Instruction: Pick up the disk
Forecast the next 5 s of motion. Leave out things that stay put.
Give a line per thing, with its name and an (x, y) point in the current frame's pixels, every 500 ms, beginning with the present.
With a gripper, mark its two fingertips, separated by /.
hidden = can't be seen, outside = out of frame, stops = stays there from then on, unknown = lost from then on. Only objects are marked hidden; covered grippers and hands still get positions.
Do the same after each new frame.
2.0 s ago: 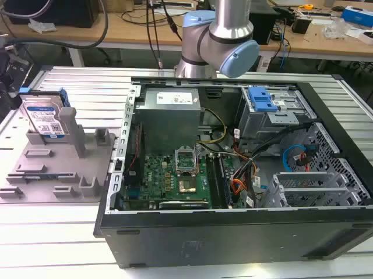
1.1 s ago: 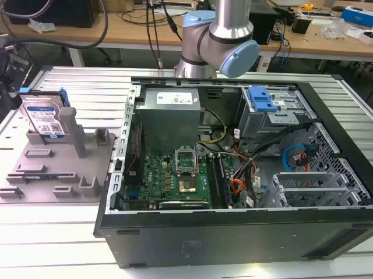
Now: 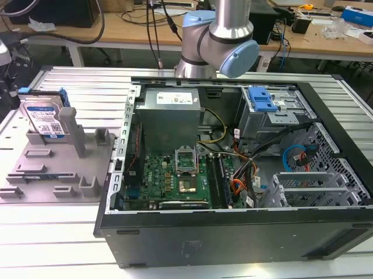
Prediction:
black robot gripper: (19, 104)/(13, 108) (19, 104)/(12, 109) (19, 103)/(12, 109) (20, 103)/(10, 110) (22, 102)/(8, 112) (23, 102)/(5, 113) (25, 101)/(2, 115) (24, 101)/(3, 117) (23, 102)/(5, 118) (22, 102)/(7, 119) (23, 99)/(9, 115)

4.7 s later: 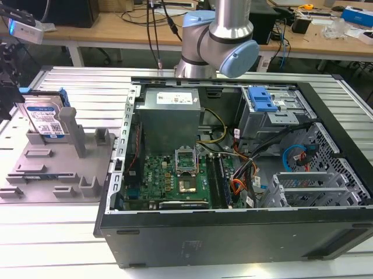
black robot gripper: (22, 102)/(8, 119) (23, 97)/(10, 113) (24, 91)/(12, 106) (24, 86)/(14, 100) (24, 84)/(14, 97) (23, 84)/(13, 96) (21, 83)/(12, 95) (23, 83)/(13, 96) (26, 85)/(16, 98) (29, 87)/(19, 99) (31, 88)/(21, 101)

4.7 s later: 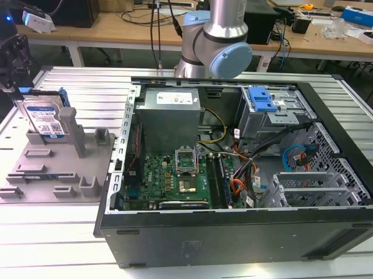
hard disk in blue caddy: (44, 116) (44, 116) (44, 116) (44, 116) (44, 116) (44, 116) (44, 116) (44, 115) (42, 112) (41, 109) (38, 103)
black robot gripper: (30, 87)/(20, 100) (31, 89)/(22, 102) (33, 91)/(23, 104) (33, 93)/(24, 106) (33, 95)/(25, 107) (34, 96)/(26, 108) (34, 98)/(27, 109) (33, 98)/(27, 108) (30, 96)/(25, 105) (27, 94)/(23, 101) (23, 89)/(20, 96)

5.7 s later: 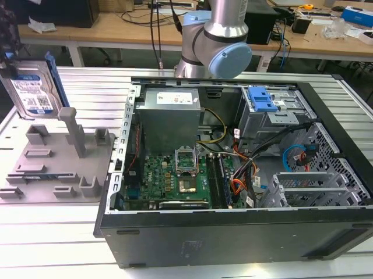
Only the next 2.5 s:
hard disk in blue caddy: (31, 88) (27, 79) (22, 68) (17, 55) (12, 43) (9, 35)
black robot gripper: (14, 70)/(10, 77) (8, 58)/(4, 65) (4, 51)/(0, 57) outside outside outside

